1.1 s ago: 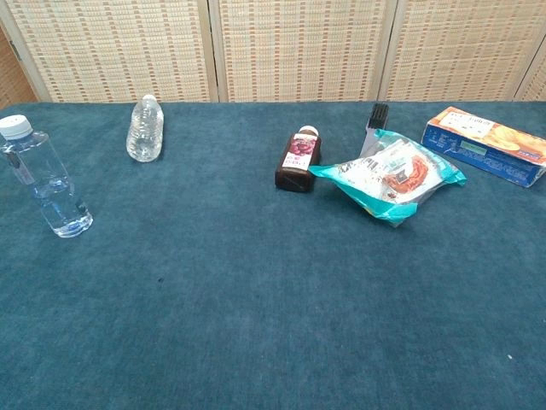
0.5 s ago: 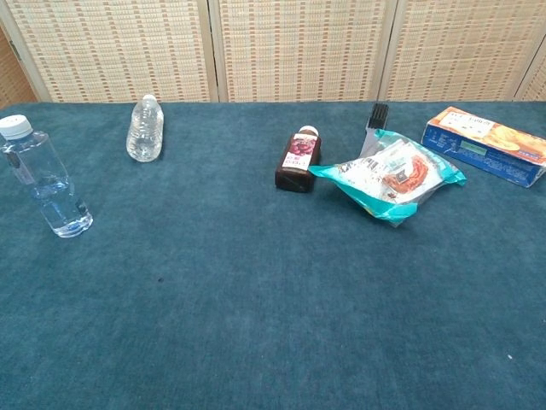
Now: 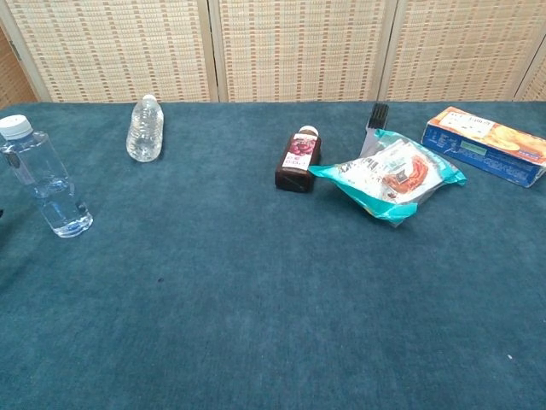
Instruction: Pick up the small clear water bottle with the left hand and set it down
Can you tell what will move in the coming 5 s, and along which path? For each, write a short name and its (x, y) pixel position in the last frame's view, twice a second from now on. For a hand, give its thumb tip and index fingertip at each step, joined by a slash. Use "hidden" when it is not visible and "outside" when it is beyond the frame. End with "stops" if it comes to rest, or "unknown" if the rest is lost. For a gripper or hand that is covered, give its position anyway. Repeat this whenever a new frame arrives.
smooth clear water bottle with white cap: (47, 179) (47, 179) (57, 175) (57, 174) (38, 167) (13, 144) (11, 129) (18, 134) (6, 145) (14, 130) (2, 94)
left black robot hand: (2, 212)/(0, 171) (34, 191)/(19, 150) (68, 184)/(49, 144) (70, 174)/(58, 138) (52, 152)/(46, 127) (30, 127)/(20, 107) (19, 108)/(7, 86) (18, 106)/(6, 82) (19, 126)/(12, 108) (15, 112)/(17, 97) outside

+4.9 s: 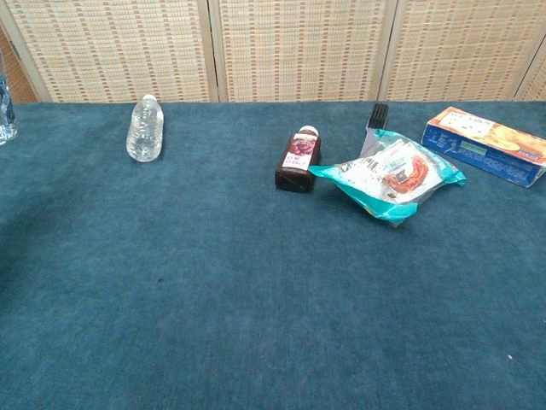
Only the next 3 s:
smooth clear water bottle with white cap: (0, 85) (10, 128) (6, 125) (36, 170) (39, 180) (26, 182) (21, 184)
left black robot hand: outside (26, 114)/(15, 94) (20, 104)/(8, 86) (53, 157)/(32, 111) (59, 181)/(29, 128) (42, 154)/(24, 94) (33, 131)/(15, 67)

